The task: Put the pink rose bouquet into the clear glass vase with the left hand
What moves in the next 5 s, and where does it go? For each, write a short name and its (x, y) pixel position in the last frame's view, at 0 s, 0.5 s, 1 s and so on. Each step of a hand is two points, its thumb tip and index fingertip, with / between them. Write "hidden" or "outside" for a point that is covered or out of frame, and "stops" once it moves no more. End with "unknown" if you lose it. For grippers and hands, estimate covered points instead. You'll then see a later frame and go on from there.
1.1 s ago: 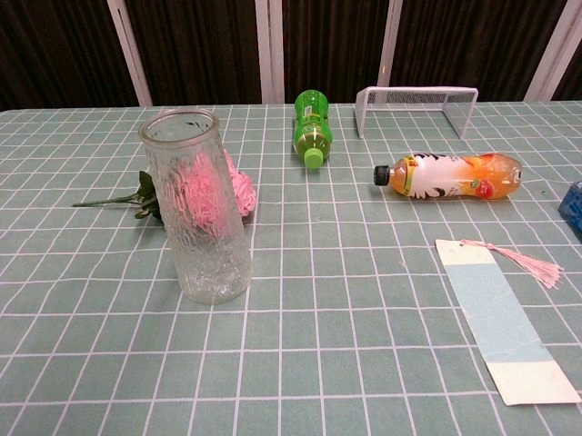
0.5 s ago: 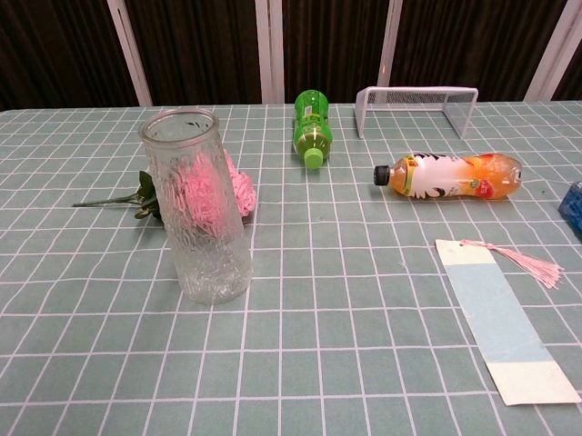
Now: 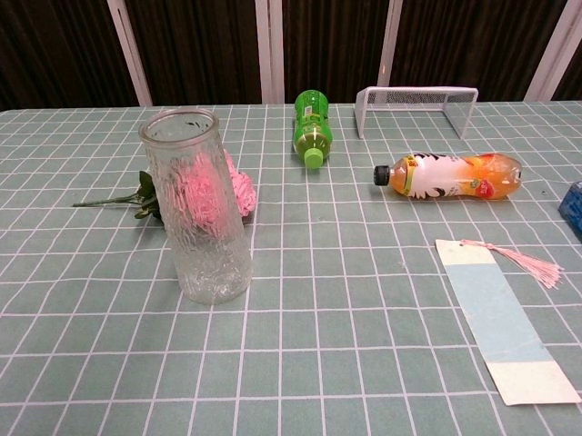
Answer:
pink rose bouquet: (182, 194) (182, 194) (182, 194) (182, 194) (182, 194) (183, 194) (177, 181) (138, 108) (81, 2) (102, 0) (153, 0)
left robot hand: outside (14, 193)/(37, 119) (106, 208)/(130, 140) (153, 220)/(181, 155) (170, 228)/(200, 166) (179, 222)/(205, 177) (175, 209)/(200, 172) (158, 175)/(185, 136) outside outside outside

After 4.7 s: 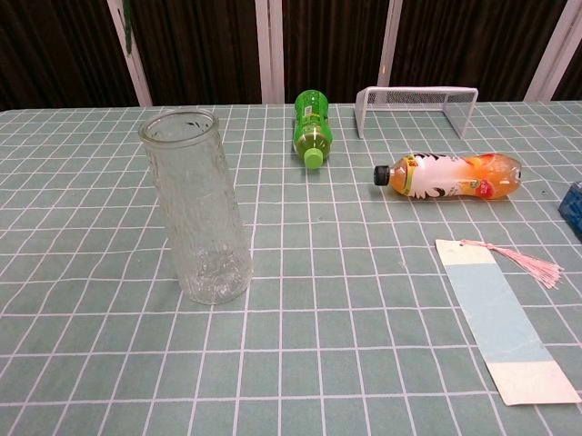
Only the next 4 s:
pink rose bouquet: (126, 0) (171, 0) (200, 9) (191, 44) (180, 62) (172, 70) stops
left robot hand: outside outside outside (236, 18)/(229, 0) (222, 65)/(220, 30) (192, 85)/(186, 35) (119, 101)/(120, 38) outside outside

